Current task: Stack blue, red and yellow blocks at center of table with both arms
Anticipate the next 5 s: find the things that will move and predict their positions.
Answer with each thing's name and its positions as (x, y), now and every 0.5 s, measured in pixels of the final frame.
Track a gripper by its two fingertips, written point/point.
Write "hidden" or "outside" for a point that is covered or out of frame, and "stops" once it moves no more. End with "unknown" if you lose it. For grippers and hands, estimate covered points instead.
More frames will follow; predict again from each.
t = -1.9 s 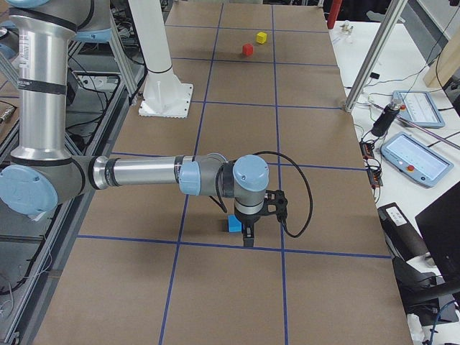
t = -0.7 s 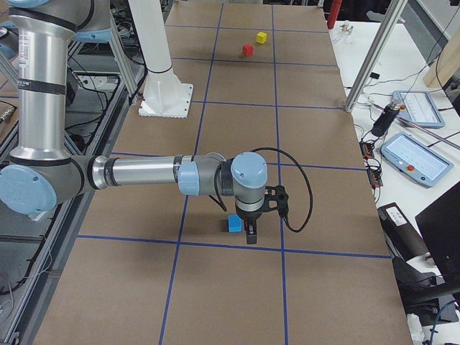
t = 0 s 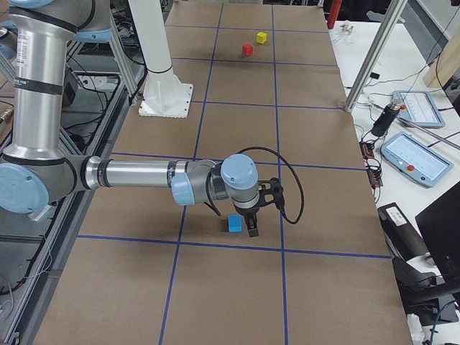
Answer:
blue block: (234, 224) (234, 224) (235, 223) (237, 223) (238, 222) (257, 201) (263, 173) (265, 143) (266, 114) (264, 104) (259, 103)
robot's right gripper: (249, 206)/(254, 231) (239, 203)/(240, 226) (236, 208)/(236, 229) (233, 212)/(235, 232) (235, 219)/(237, 231) (253, 199)/(256, 210) (270, 164)/(274, 173) (270, 135)/(274, 143) (266, 110)/(268, 118) (261, 99)/(261, 106) (257, 99)/(257, 105)

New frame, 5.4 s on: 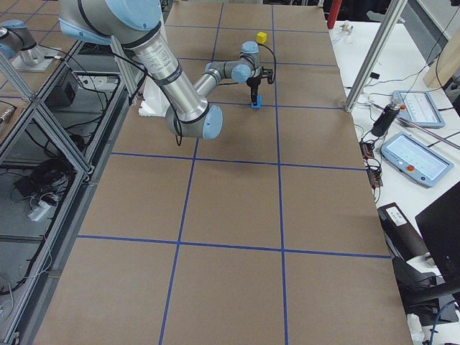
red block: hidden hidden (247, 50) (247, 50) (247, 50) (247, 50) (246, 50) (245, 50) (248, 52) (254, 55) (257, 65)
robot's left gripper: outside outside outside/(261, 1) (263, 14)/(258, 18) (259, 34)/(251, 38) (254, 47)/(246, 52) (249, 54)/(241, 58) (247, 57)/(242, 59) (248, 54)/(243, 57) (257, 57)/(253, 60) (260, 71)/(258, 76)
robot's right gripper: (256, 98)/(256, 106) (268, 89)/(267, 100) (293, 95)/(296, 109) (303, 132)/(313, 149) (288, 189)/(302, 210) (259, 226)/(269, 252) (254, 231)/(262, 258) (254, 232)/(262, 258) (250, 235)/(257, 262) (238, 246)/(242, 274) (241, 248)/(243, 276)

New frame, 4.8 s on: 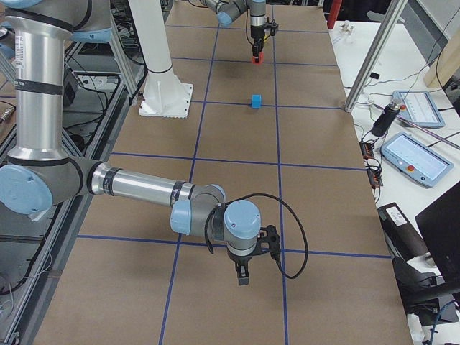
red block: (257, 58) (257, 79) (257, 88) (257, 91) stops
robot's left gripper: (259, 64)/(257, 68) (260, 85)/(260, 90) (258, 92)/(257, 98) (257, 94)/(257, 100) (257, 94)/(257, 100) (257, 94)/(257, 100) (257, 96)/(257, 102) (258, 96)/(257, 102) (258, 96)/(257, 102) (258, 92)/(257, 102) (262, 70)/(258, 78)

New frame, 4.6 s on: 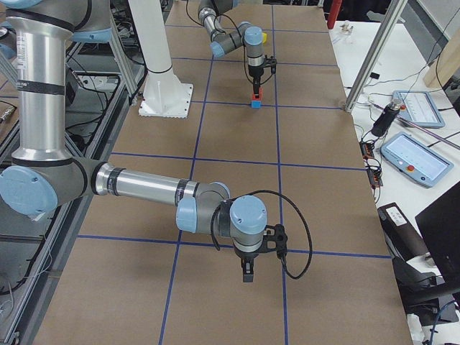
yellow block: (262, 37) (262, 37) (262, 37) (262, 37) (262, 37) (262, 37) (262, 37) (262, 37) (262, 37) (263, 36) (261, 47)
robot's left gripper: (258, 91)/(257, 100) (263, 66)/(259, 74) (268, 38)/(262, 45) (264, 29)/(257, 36) (262, 34)/(256, 41) (262, 36)/(257, 43) (262, 37)/(257, 43) (264, 40)/(259, 46) (264, 43)/(260, 47) (264, 42)/(261, 46) (271, 42)/(269, 45)

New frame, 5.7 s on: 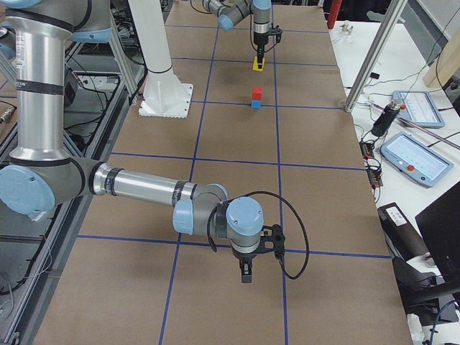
yellow block: (259, 64) (258, 71) (257, 77) (257, 84) stops
robot's left gripper: (261, 67)/(260, 71) (256, 83)/(256, 88) (257, 85)/(256, 90) (259, 86)/(258, 92) (259, 88)/(258, 93) (258, 88)/(258, 94) (258, 88)/(258, 94) (259, 84)/(258, 93) (263, 67)/(261, 76) (268, 26)/(265, 35) outside/(269, 4)

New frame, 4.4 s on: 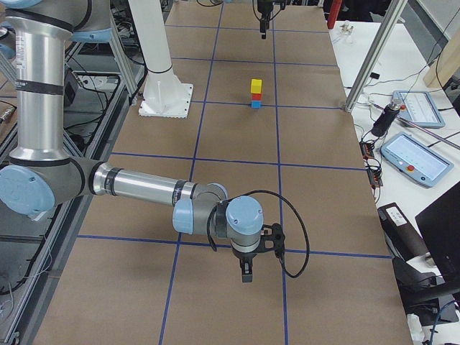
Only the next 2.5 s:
robot's left gripper: (267, 33)/(264, 41) (275, 1)/(269, 9) outside outside stops

